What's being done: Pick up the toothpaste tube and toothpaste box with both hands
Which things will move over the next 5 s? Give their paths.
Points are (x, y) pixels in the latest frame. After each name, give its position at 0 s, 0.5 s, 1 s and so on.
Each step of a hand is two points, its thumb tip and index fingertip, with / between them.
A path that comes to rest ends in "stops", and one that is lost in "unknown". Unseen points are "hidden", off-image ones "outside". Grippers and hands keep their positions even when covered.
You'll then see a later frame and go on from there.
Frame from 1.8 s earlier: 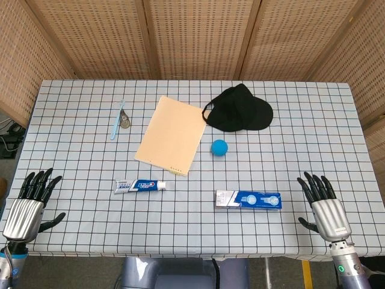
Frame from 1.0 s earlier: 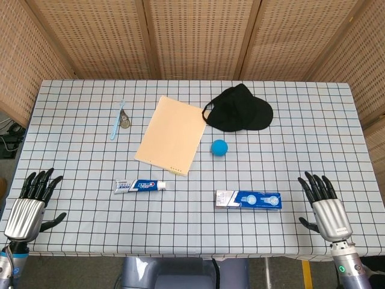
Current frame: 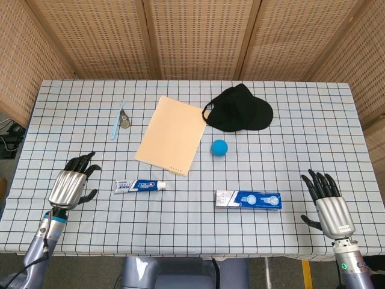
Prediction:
blue and white toothpaste tube: (140, 186) (140, 186) (140, 186) (140, 186) (143, 184) (135, 176) (126, 171) (117, 169) (114, 168) (117, 166) (126, 158)
blue toothpaste box: (248, 200) (248, 200) (248, 200) (248, 200) (248, 200) (248, 200) (248, 200) (248, 200) (248, 201) (245, 200) (238, 181)
left robot hand: (96, 190)/(100, 169) (120, 190)/(122, 173) (126, 192)/(129, 175) (132, 193)/(134, 177) (134, 189)/(135, 178) (124, 183)/(125, 171) (114, 178)/(115, 167) (107, 176)/(108, 165) (106, 175)/(106, 164) (108, 174)/(108, 163) (116, 165)/(117, 153)
right robot hand: (301, 216)/(302, 175) (301, 216)/(301, 175) (301, 216)/(302, 175) (301, 215)/(303, 175) (301, 215)/(303, 175) (293, 215)/(292, 177) (280, 217)/(276, 181) (264, 216)/(258, 184) (257, 213)/(252, 186) (254, 210)/(253, 191) (246, 193)/(248, 174)

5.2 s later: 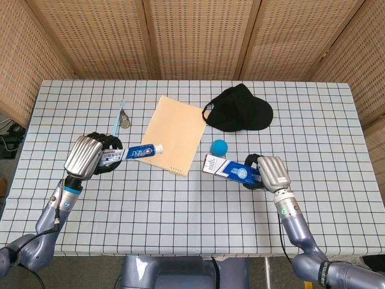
blue and white toothpaste tube: (130, 154) (145, 139) (152, 133) (154, 132) (164, 136) (178, 142) (188, 144) (199, 130) (222, 101) hidden hidden
blue toothpaste box: (235, 172) (227, 157) (228, 152) (231, 152) (230, 155) (228, 159) (229, 160) (234, 151) (248, 133) (256, 128) (259, 145)
left robot hand: (120, 161)/(121, 149) (134, 145)/(135, 132) (141, 138)/(142, 125) (145, 137)/(146, 125) (155, 140)/(156, 128) (168, 145)/(170, 132) (176, 147)/(182, 126) (170, 147)/(179, 113) (152, 146)/(159, 111) (134, 150)/(139, 116) (123, 158)/(128, 126)
right robot hand: (244, 185)/(246, 166) (233, 170)/(237, 151) (235, 166)/(239, 146) (238, 166)/(241, 146) (237, 169)/(240, 148) (236, 173)/(238, 151) (236, 174)/(238, 152) (240, 167)/(245, 146) (251, 152)/(262, 132) (259, 150)/(269, 129) (263, 161)/(271, 140)

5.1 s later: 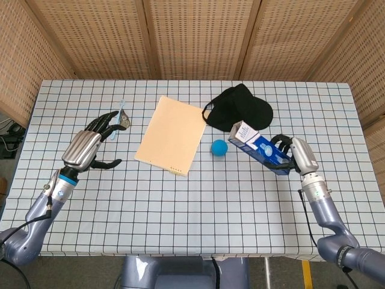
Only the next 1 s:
blue toothpaste box: (260, 149) (252, 174) (247, 183)
left robot hand: (121, 160)/(126, 129) (109, 171)/(112, 141) (91, 179)/(92, 147)
right robot hand: (264, 163)/(271, 143) (259, 185)/(261, 167) (266, 195)/(265, 163)

